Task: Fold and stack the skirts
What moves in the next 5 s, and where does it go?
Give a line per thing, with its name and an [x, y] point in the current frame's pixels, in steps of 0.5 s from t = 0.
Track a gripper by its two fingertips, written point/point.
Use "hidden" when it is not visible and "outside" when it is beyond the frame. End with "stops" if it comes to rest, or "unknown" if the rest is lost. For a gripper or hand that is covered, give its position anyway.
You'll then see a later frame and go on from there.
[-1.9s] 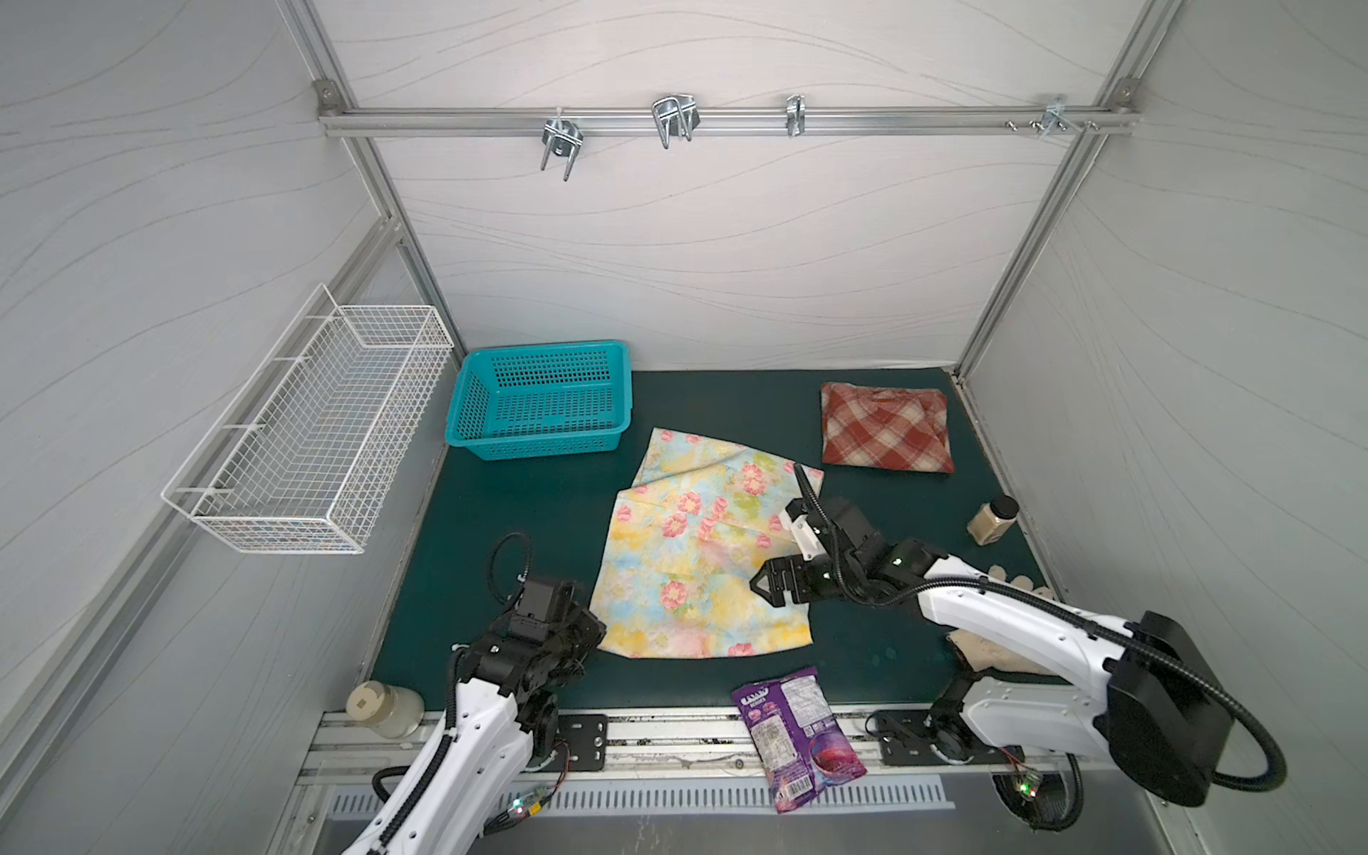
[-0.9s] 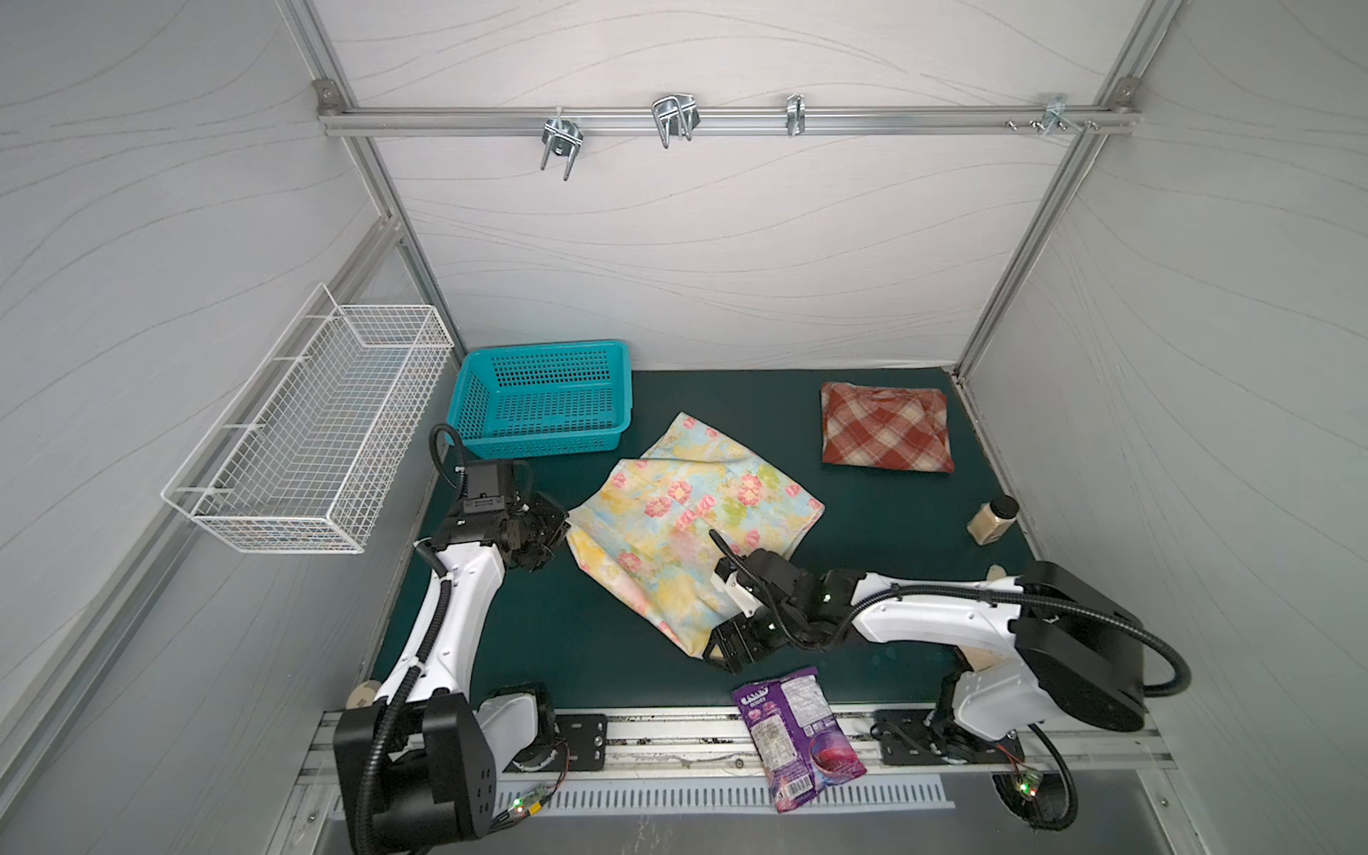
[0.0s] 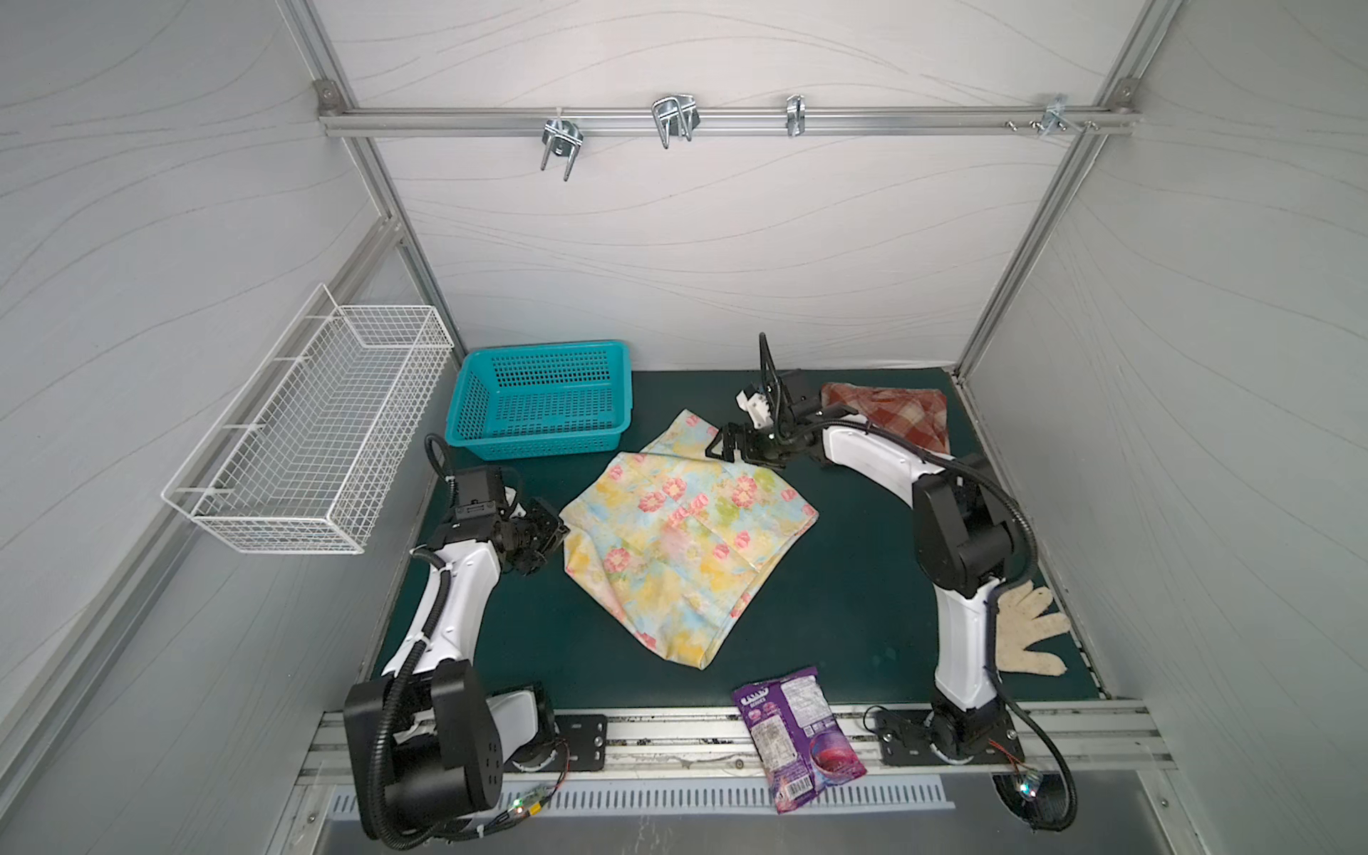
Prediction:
left gripper: [569, 526]/[562, 537] [570, 530]/[564, 541] [569, 535]/[562, 549] [570, 527]/[564, 537] [570, 518]/[564, 526] [569, 509]/[564, 516] [568, 502]/[563, 508] [564, 500]/[560, 507] [549, 496]/[545, 502] [545, 487]/[541, 494] [595, 455]/[591, 462]
right gripper: [708, 451]/[729, 462] [691, 441]/[719, 454] [708, 431]/[734, 450] [692, 489]/[716, 507] [678, 553]/[702, 572] [669, 627]/[694, 650] [664, 680]/[689, 704] [669, 671]/[692, 690] [688, 648]/[699, 658] [705, 648]/[716, 656] [739, 602]/[747, 611]

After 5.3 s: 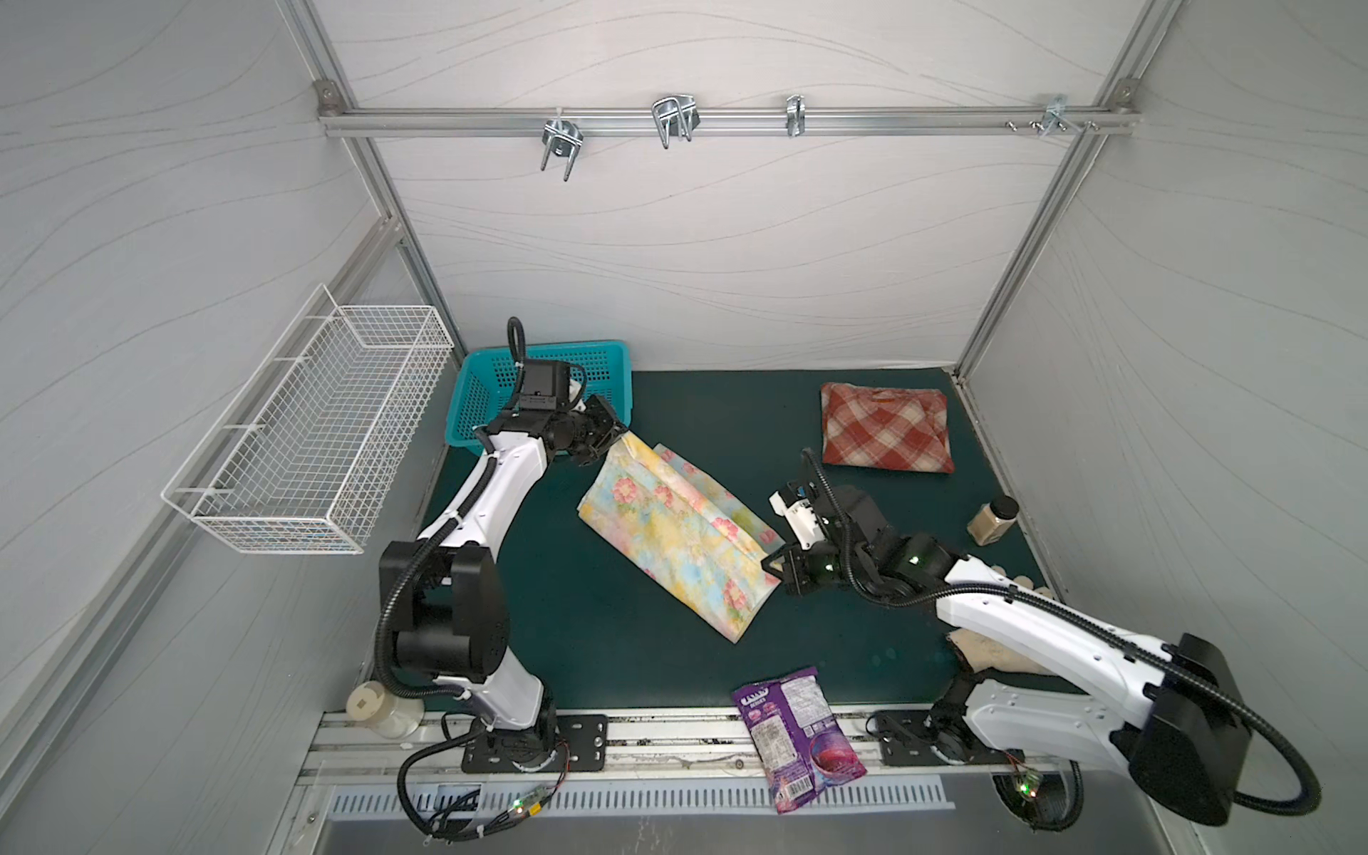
pastel floral skirt: [682, 534] [688, 530] [695, 528] [703, 524] [703, 524] [712, 519] [710, 532] stops
left gripper: [626, 430]/[622, 436] [648, 427]/[641, 438] [654, 413]/[639, 438] [656, 445]/[632, 473] [656, 482]/[629, 513] [656, 502]/[635, 530] [669, 543]/[648, 571] [706, 491]/[673, 522] [718, 475]/[678, 507] [688, 469]/[644, 505] [669, 465]/[628, 504]
right gripper: [763, 562]/[772, 573] [776, 545]/[782, 554] [784, 530]/[793, 541] [770, 512]/[790, 531] [750, 534]/[769, 548] [750, 509]/[767, 522] [748, 487]/[763, 500] [745, 535]/[766, 553] [744, 561]/[766, 576] [742, 565]/[764, 579] [754, 573]/[775, 590]

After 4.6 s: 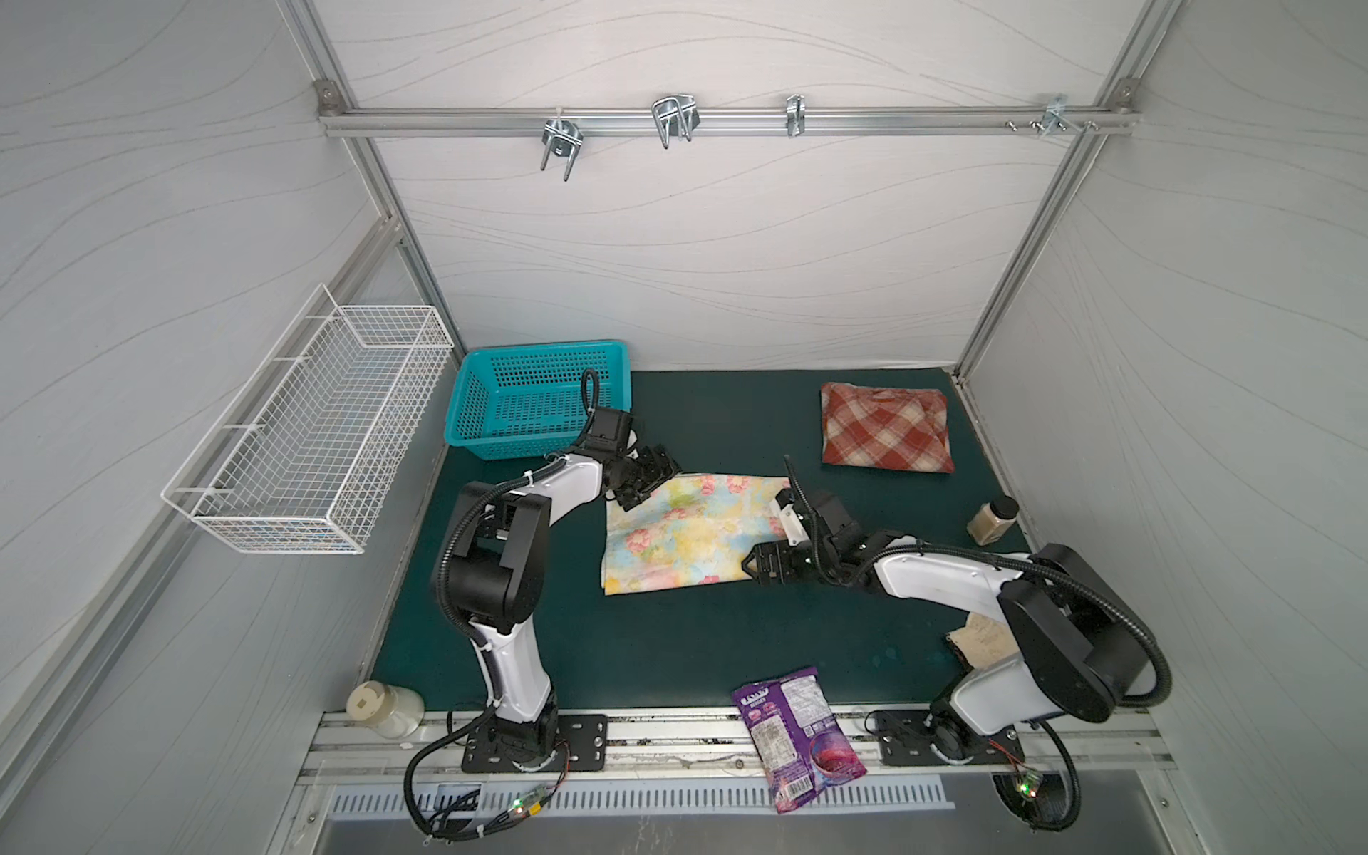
pastel floral skirt: [708, 532] [708, 532] [708, 532] [708, 532] [708, 532] [708, 532] [708, 531] [727, 523] stops
left gripper: [680, 468]/[635, 504] [667, 464]/[626, 504] [669, 453]/[628, 494] [699, 470]/[663, 502] [688, 511]/[649, 545] [684, 528]/[643, 562] [683, 528]/[642, 562] [686, 515]/[650, 546] [708, 500]/[672, 528] [744, 507]/[703, 533] [771, 521]/[734, 542]
right gripper: [742, 564]/[763, 579] [757, 575]/[778, 592] [776, 575]/[795, 596] [782, 526]/[797, 545] [776, 526]/[791, 542] [776, 522]/[790, 536] [781, 519]/[791, 530] [798, 504]/[806, 513] [802, 489]/[809, 497] [781, 486]/[790, 495] [780, 485]/[789, 494]

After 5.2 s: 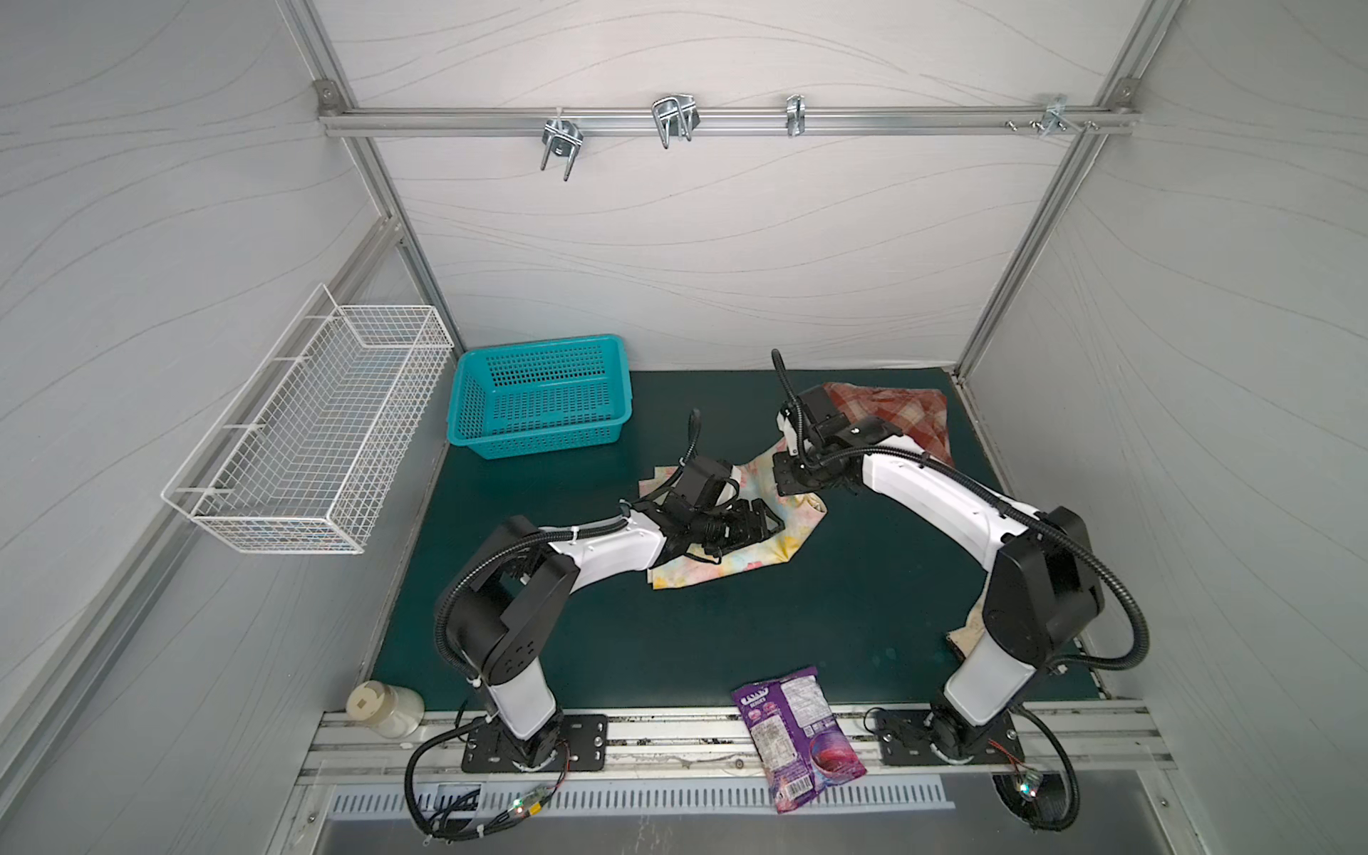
pastel floral skirt: [733, 517] [733, 515] [733, 516] [732, 518] [729, 519] [710, 526] [699, 522] [696, 522] stops
left gripper: [782, 524]/[748, 543] [787, 539]/[752, 560] [763, 519]/[728, 545] [732, 515]/[697, 543] [705, 528]/[669, 558] [708, 528]/[671, 558] [705, 528]/[671, 558] [705, 529]/[670, 559] [702, 534]/[666, 563] [691, 537]/[662, 564] [694, 522]/[669, 549]
right gripper: [780, 485]/[789, 494] [784, 483]/[793, 492] [784, 483]/[793, 492] [780, 484]/[789, 492] [774, 485]/[782, 494] [727, 492]/[735, 500] [692, 496]/[701, 504] [680, 510]/[690, 519] [660, 516]/[678, 531] [640, 488]/[671, 515] [643, 475]/[677, 498]

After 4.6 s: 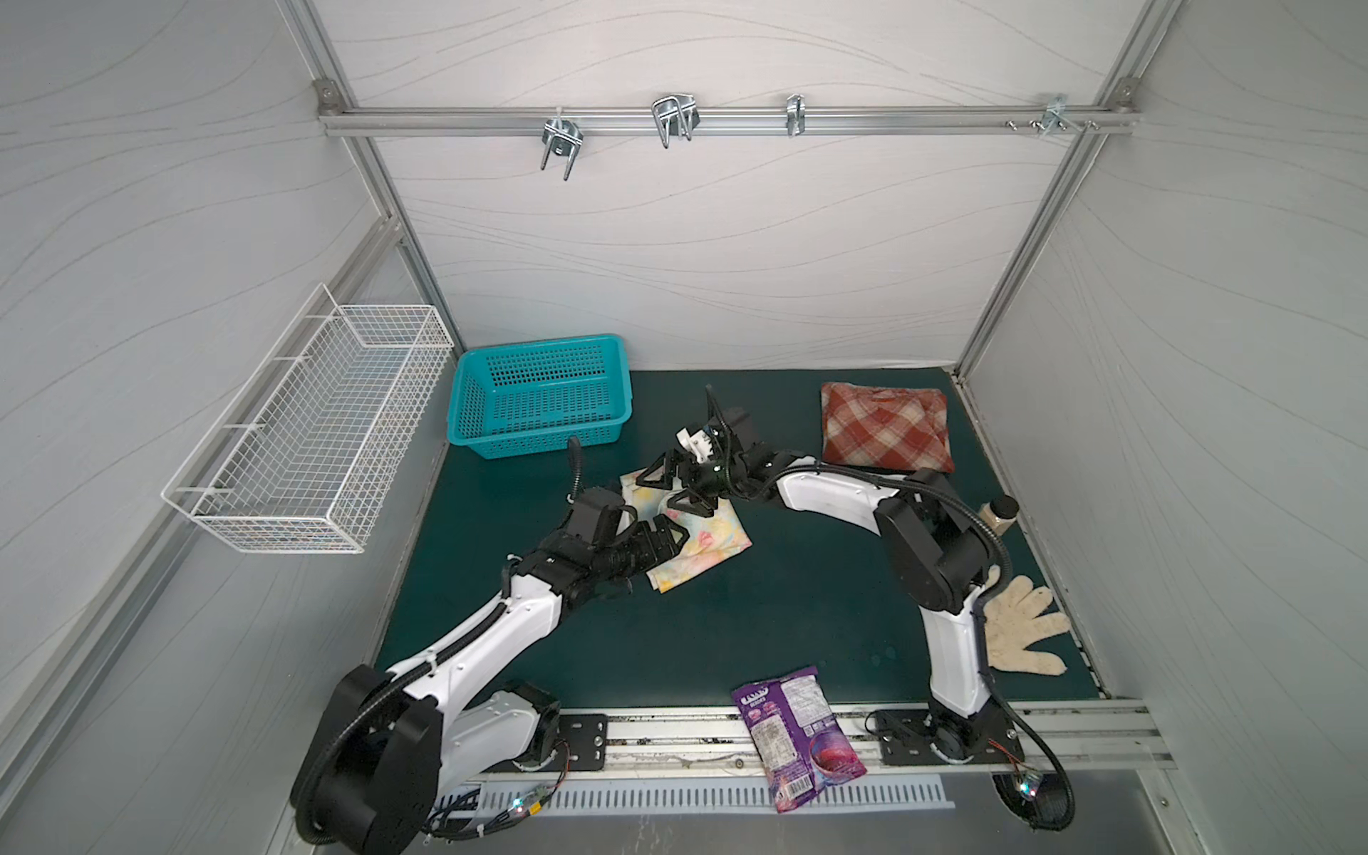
left gripper: [688, 532]/[663, 560] [696, 520]/[670, 546] [704, 507]/[678, 533] [703, 506]/[678, 531] [706, 517]/[676, 544] [705, 535]/[673, 563] [697, 537]/[666, 564] [685, 517]/[653, 542] [673, 478]/[642, 504] [673, 475]/[648, 502] [676, 521]/[646, 548]
right gripper: [637, 481]/[669, 504] [645, 473]/[679, 497] [652, 465]/[688, 489] [652, 459]/[684, 483] [673, 453]/[703, 475] [675, 442]/[704, 464] [682, 457]/[710, 479] [695, 492]/[723, 514] [686, 497]/[715, 523] [675, 456]/[701, 480] [671, 459]/[698, 480]

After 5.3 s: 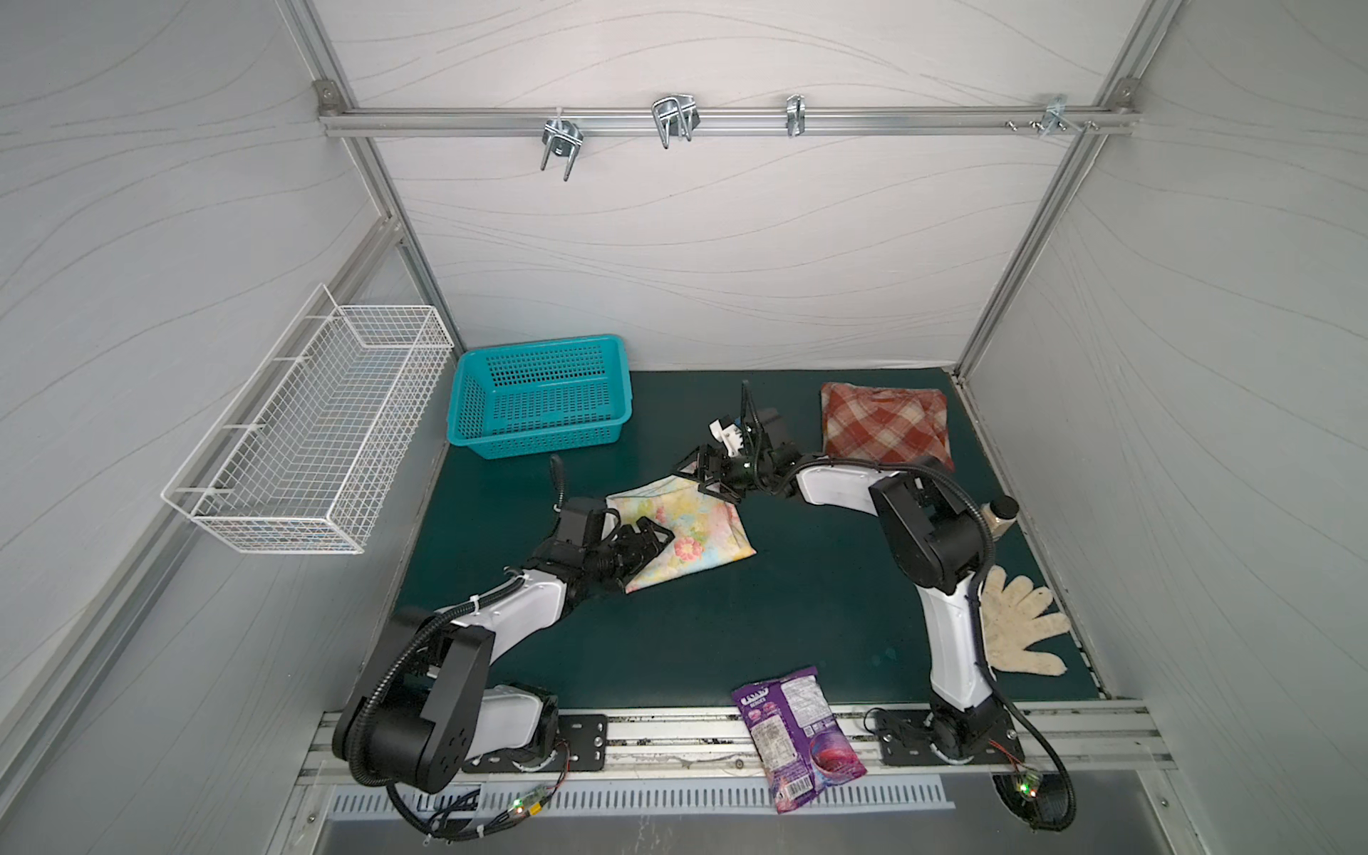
pastel floral skirt: [678, 528] [676, 528] [676, 528] [676, 528] [676, 528] [676, 528] [671, 526] [710, 502] [767, 436] [840, 410] [876, 408]
left gripper: [676, 534]/[643, 564] [671, 541]/[639, 571] [665, 483]/[643, 509] [618, 513]/[626, 541] [611, 515]/[622, 545] [611, 519]/[622, 549] [611, 519]/[624, 549] [626, 515]/[631, 539] [641, 509]/[646, 532] stops
right gripper: [673, 470]/[701, 489] [676, 468]/[701, 487] [684, 434]/[712, 451] [720, 496]/[733, 511] [708, 515]/[722, 530] [703, 513]/[718, 524] [710, 515]/[718, 522] [744, 485]/[752, 492] [780, 417]/[789, 423] [846, 388]/[855, 395] [896, 393]/[904, 400]

